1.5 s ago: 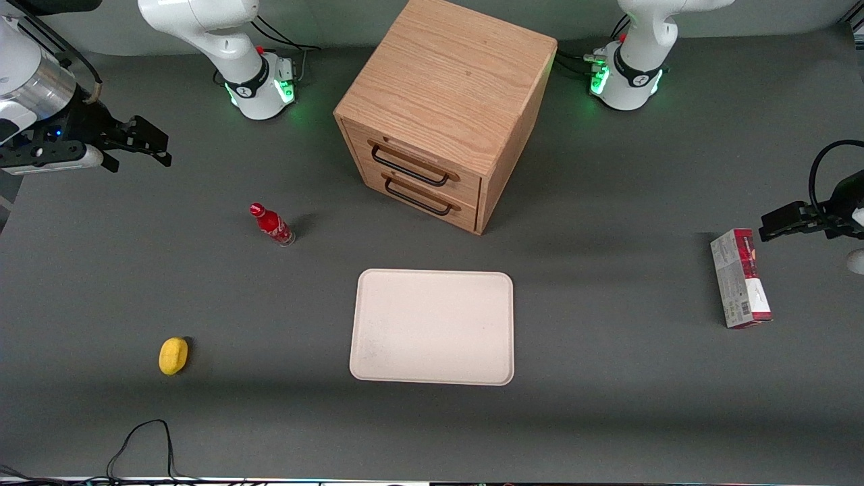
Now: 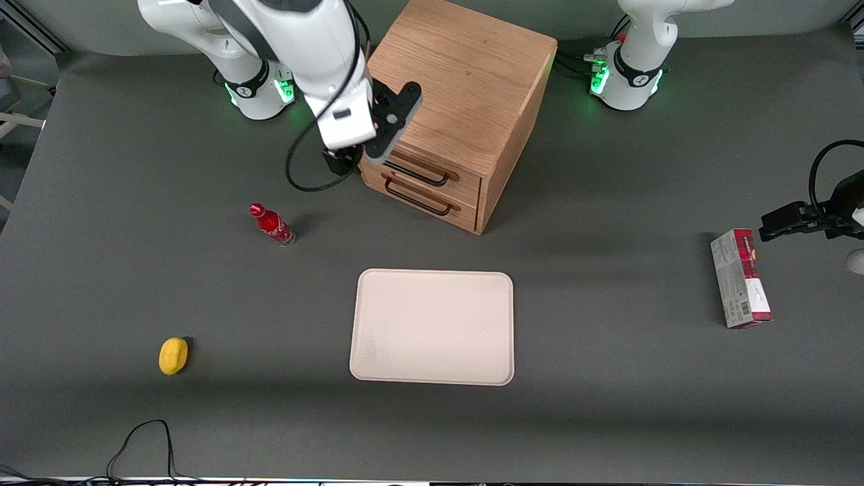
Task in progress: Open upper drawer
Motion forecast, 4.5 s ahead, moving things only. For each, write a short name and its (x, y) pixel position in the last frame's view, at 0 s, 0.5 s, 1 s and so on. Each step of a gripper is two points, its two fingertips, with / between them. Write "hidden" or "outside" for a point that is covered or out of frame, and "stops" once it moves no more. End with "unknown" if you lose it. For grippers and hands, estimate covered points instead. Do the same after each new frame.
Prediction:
upper wooden drawer with black handle: (437, 119) (437, 119) (437, 119) (434, 125) (403, 181) (385, 211) stops
gripper: (357, 170)/(384, 129) (382, 192)/(399, 151) (394, 205)/(409, 165) (395, 218)/(409, 178) (341, 284)/(356, 243) (320, 322)/(340, 281) (261, 325)/(291, 279) (124, 247)/(172, 231) (98, 170)/(149, 166) (104, 167)/(155, 165)

